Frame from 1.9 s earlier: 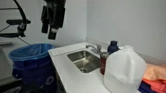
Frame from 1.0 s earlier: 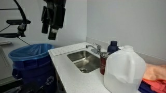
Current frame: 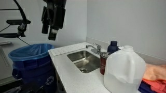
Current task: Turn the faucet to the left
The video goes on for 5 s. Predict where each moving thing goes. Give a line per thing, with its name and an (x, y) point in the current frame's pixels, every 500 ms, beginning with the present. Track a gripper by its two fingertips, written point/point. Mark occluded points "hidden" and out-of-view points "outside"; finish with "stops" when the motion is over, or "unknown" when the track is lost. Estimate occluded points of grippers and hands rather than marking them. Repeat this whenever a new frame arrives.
gripper: (51, 40)/(45, 34) (59, 40)/(51, 34) (63, 40)/(55, 35) (67, 40)/(59, 35) (82, 44)/(74, 40) (91, 44)/(83, 40) (98, 49)/(90, 45) (99, 50)/(91, 46) (99, 51)/(91, 47) (99, 55)/(92, 51) (99, 54)/(91, 50)

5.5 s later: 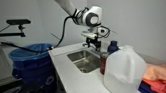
chrome faucet spout: (90, 46) (90, 45) (90, 45) (90, 44) (91, 44) stops
gripper: (96, 51)/(89, 48) (93, 48)/(86, 45) (91, 47)/(84, 44) (89, 45)/(83, 42) (90, 45)/(84, 42) (91, 44)/(85, 41) (93, 41)/(87, 39) (96, 38)/(90, 35) (98, 41)/(92, 38) (95, 45)/(90, 41) (95, 45)/(89, 42)

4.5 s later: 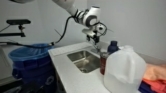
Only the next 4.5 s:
gripper: (95, 45)/(89, 41) (95, 45)/(89, 42) (97, 45)/(91, 42) (98, 42)/(92, 40) (96, 40)/(89, 38) (93, 39)/(86, 37) stops

